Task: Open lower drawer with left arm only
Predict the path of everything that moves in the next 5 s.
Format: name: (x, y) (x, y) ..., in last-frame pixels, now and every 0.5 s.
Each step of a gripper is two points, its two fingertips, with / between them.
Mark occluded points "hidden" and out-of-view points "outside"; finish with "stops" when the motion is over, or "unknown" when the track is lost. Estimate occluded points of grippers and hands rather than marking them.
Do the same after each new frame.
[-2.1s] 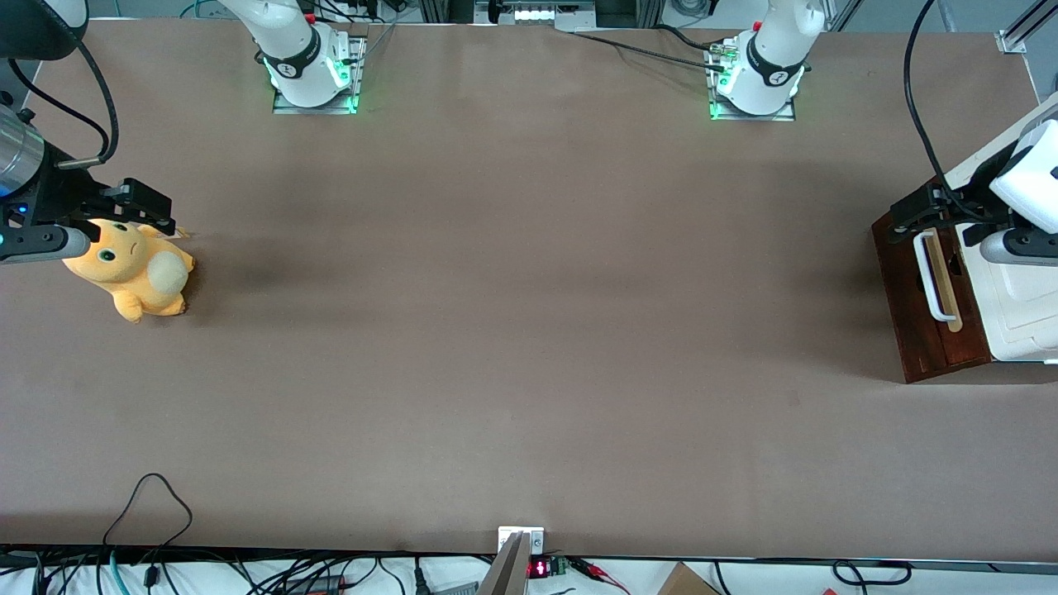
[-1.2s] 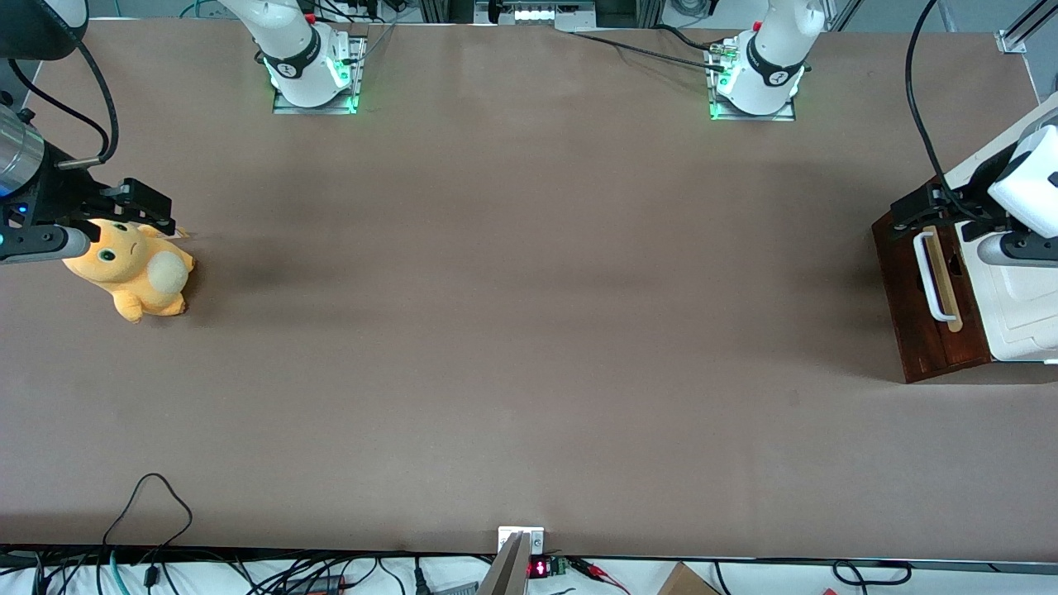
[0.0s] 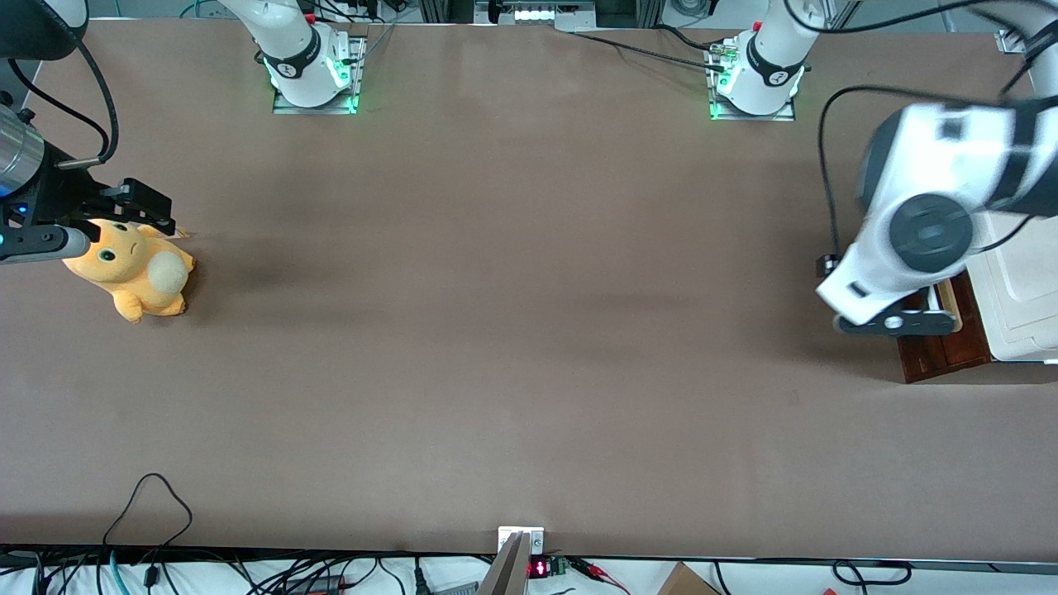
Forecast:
gripper: (840, 271)/(908, 268) (850, 274)/(907, 271) (870, 268)/(917, 264) (869, 265)/(909, 259) (875, 269)/(912, 263) (871, 274)/(909, 270) (883, 278)/(919, 276) (896, 278)/(933, 273) (912, 279)/(949, 275) (917, 278)/(953, 274) (923, 275)/(956, 271)

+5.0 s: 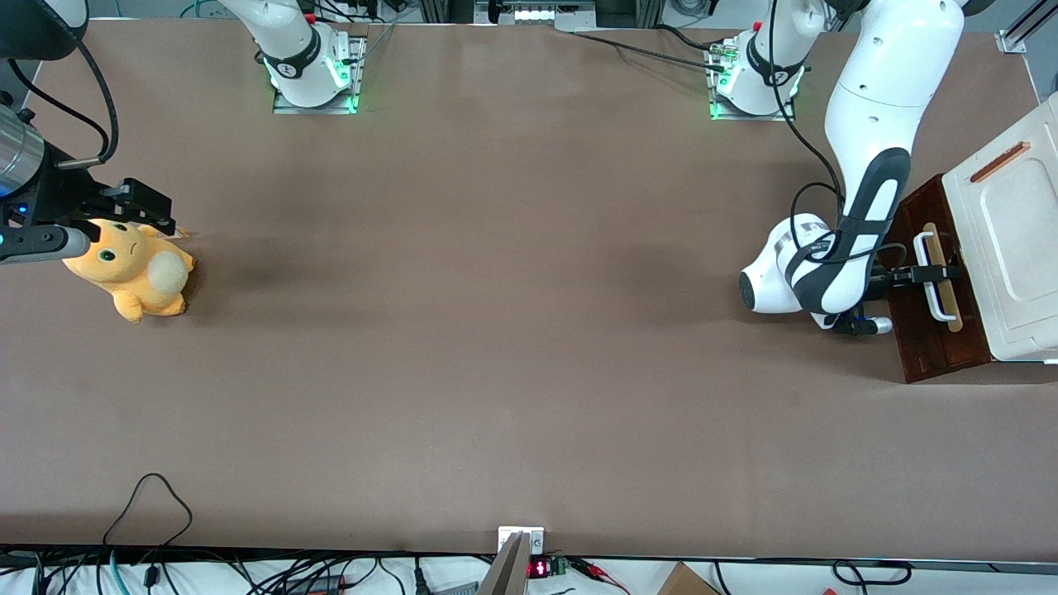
gripper: (923, 275)/(957, 272) (927, 275)/(955, 271) (927, 276)/(951, 272) (931, 274)/(950, 271) (934, 273)/(950, 270) (935, 273)/(949, 270) (937, 272)/(947, 271) (938, 272)/(947, 270) (935, 273)/(943, 271) (924, 272)/(932, 270) (916, 272)/(924, 270)

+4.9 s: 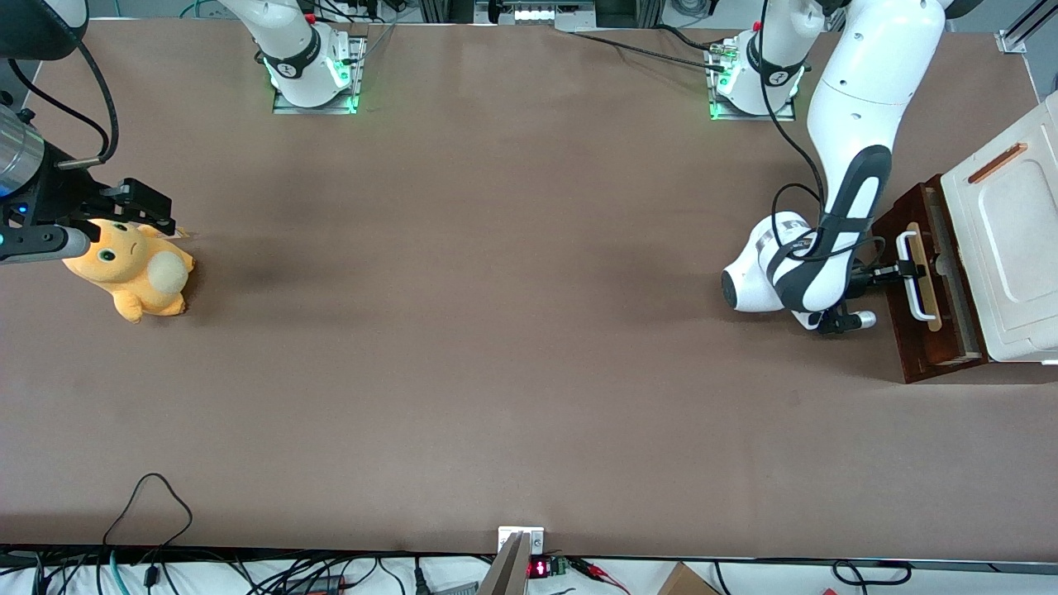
wooden drawer with white handle: (954, 276) (947, 275) (939, 275) (935, 274) stops
gripper: (919, 272)/(926, 270) (909, 272)/(917, 270) (901, 270)/(908, 268) (893, 269)/(900, 267) (893, 269)/(900, 266) (891, 268)/(898, 266) (879, 260)/(887, 257) (854, 258)/(881, 248) (849, 260)/(882, 247) (848, 267)/(896, 263) (874, 267)/(939, 266)

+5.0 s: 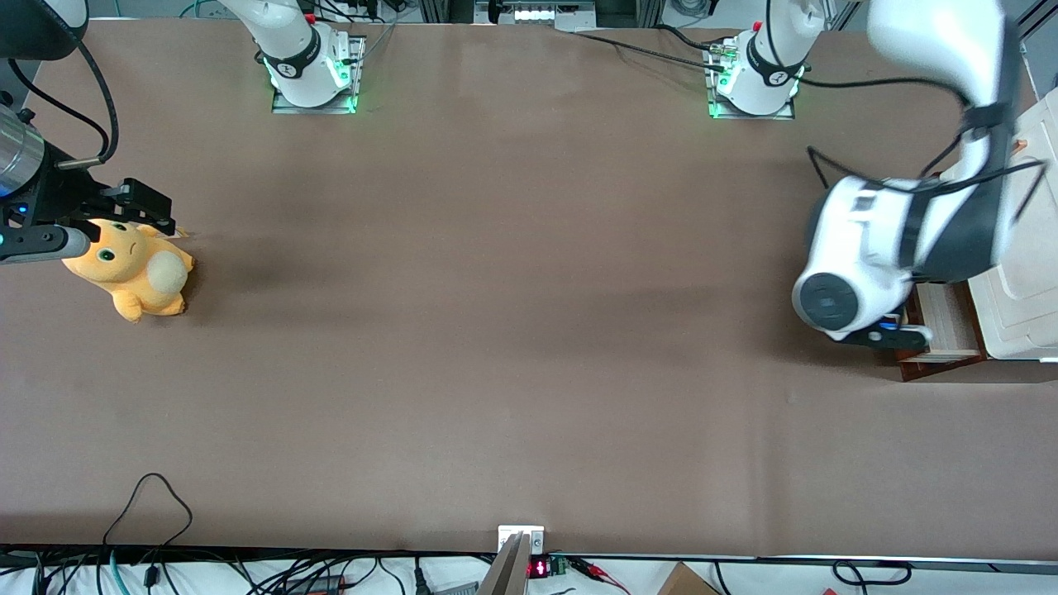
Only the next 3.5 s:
gripper: (873, 267)/(937, 266) (871, 259)/(939, 252) (891, 254)/(956, 245) (871, 254)/(937, 249) (885, 245)/(954, 245) (883, 242)/(952, 244) (888, 250)/(958, 251) (896, 241)/(967, 242)

